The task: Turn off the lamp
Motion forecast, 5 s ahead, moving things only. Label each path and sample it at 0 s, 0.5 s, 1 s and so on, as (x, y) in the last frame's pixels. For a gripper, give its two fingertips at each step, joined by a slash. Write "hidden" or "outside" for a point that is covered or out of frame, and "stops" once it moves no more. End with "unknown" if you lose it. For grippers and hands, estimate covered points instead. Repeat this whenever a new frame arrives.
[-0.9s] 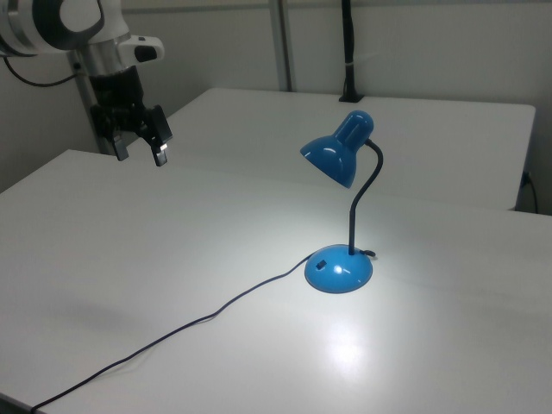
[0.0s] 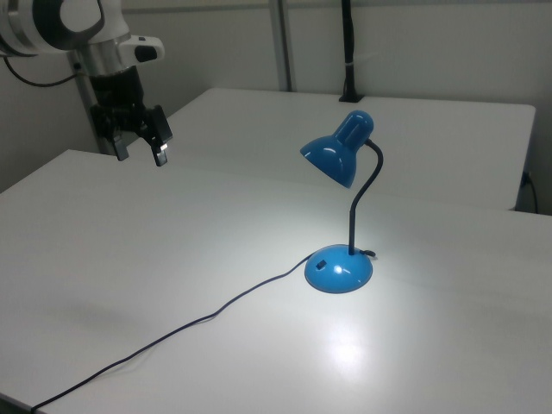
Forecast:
gripper: (162, 164)/(127, 160) (164, 165)/(129, 160) (164, 165)/(131, 161) (153, 169)/(147, 169) (152, 170)/(152, 170) (194, 191)/(194, 191) (245, 240)/(245, 240) (292, 262)/(291, 261) (303, 262)/(302, 261) (308, 259)/(308, 259) (318, 263)/(317, 263)

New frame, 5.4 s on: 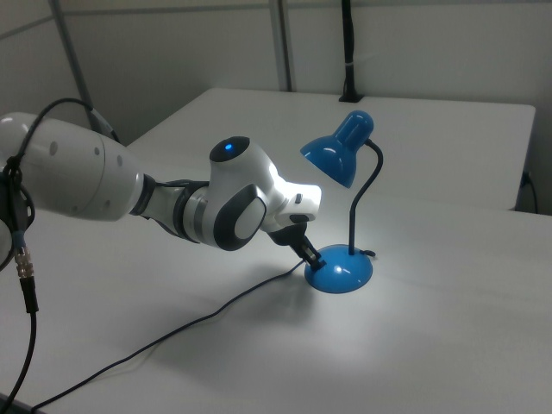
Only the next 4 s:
gripper: (318, 266)/(317, 266) (317, 268)/(317, 268) (266, 251)/(266, 251) (189, 213)/(189, 213) (158, 193)/(158, 193) (152, 175)/(135, 175) (159, 166)/(122, 165) stops

